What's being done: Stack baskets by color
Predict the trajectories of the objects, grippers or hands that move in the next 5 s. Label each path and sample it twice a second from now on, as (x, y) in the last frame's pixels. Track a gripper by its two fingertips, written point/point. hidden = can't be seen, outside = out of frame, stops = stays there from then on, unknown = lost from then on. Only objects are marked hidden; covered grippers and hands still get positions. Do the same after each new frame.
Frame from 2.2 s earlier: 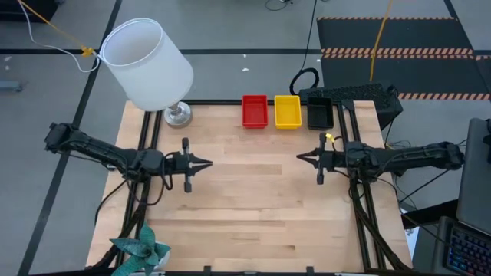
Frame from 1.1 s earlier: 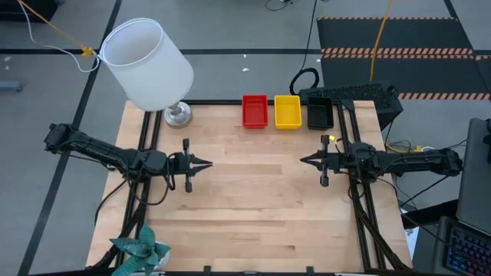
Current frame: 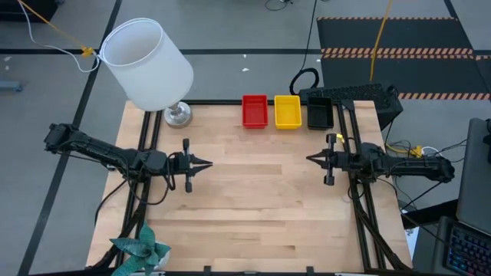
robot's left gripper: (213, 164)/(213, 165) (213, 164)/(213, 165) (213, 164)/(213, 165) (213, 164)/(213, 165) (213, 164)/(213, 165) (211, 163)/(211, 164) (203, 166)/(203, 166) (197, 169)/(197, 169) (193, 169)/(193, 169) stops
robot's right gripper: (306, 158)/(306, 158) (305, 166)/(305, 166) stops

